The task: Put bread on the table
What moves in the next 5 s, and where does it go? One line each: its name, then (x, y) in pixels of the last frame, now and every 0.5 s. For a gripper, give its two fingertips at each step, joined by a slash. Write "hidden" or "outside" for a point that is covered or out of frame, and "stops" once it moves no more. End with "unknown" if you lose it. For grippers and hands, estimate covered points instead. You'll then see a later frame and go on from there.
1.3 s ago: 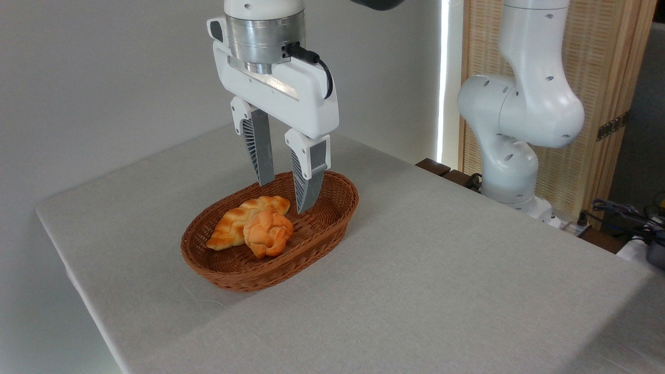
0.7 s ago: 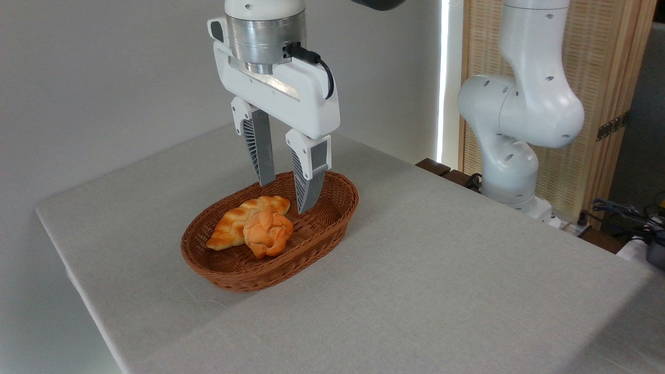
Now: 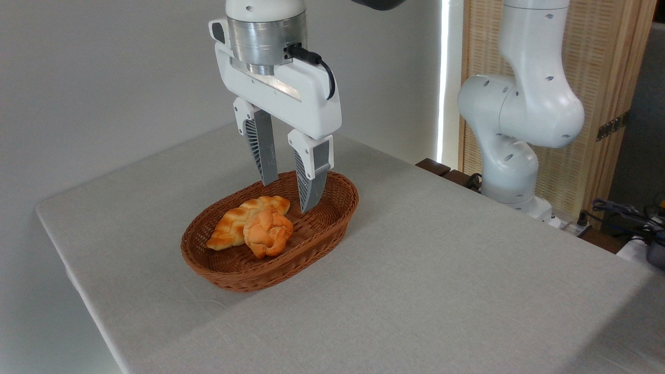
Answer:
round braided bread roll: (268, 233) (268, 233) (268, 233) (268, 233) (268, 233) (268, 233) (268, 233) (268, 232) (267, 231) (285, 235) (302, 239)
robot gripper: (269, 184)/(308, 212) (270, 184)/(308, 212) (274, 182)/(312, 210) (268, 194)/(300, 221) (254, 205)/(276, 232) (256, 220)/(274, 249) (258, 228)/(272, 247) (259, 225)/(270, 243) (260, 223)/(267, 238) (274, 224)/(289, 243) (288, 224)/(311, 247)

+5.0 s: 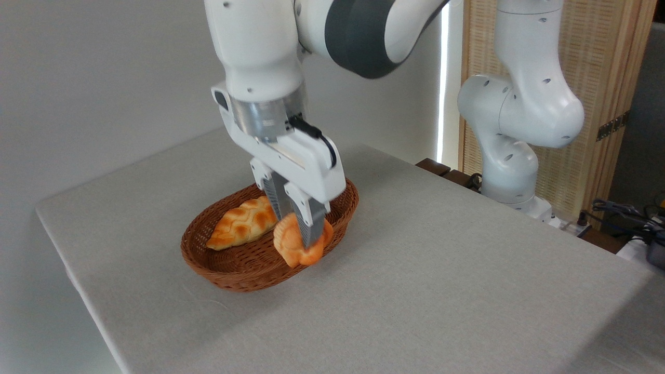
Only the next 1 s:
round braided bread roll: (302, 239) (318, 280) (327, 304)
robot gripper: (288, 224)/(311, 247) (300, 250)/(328, 276) (308, 265)/(339, 294)

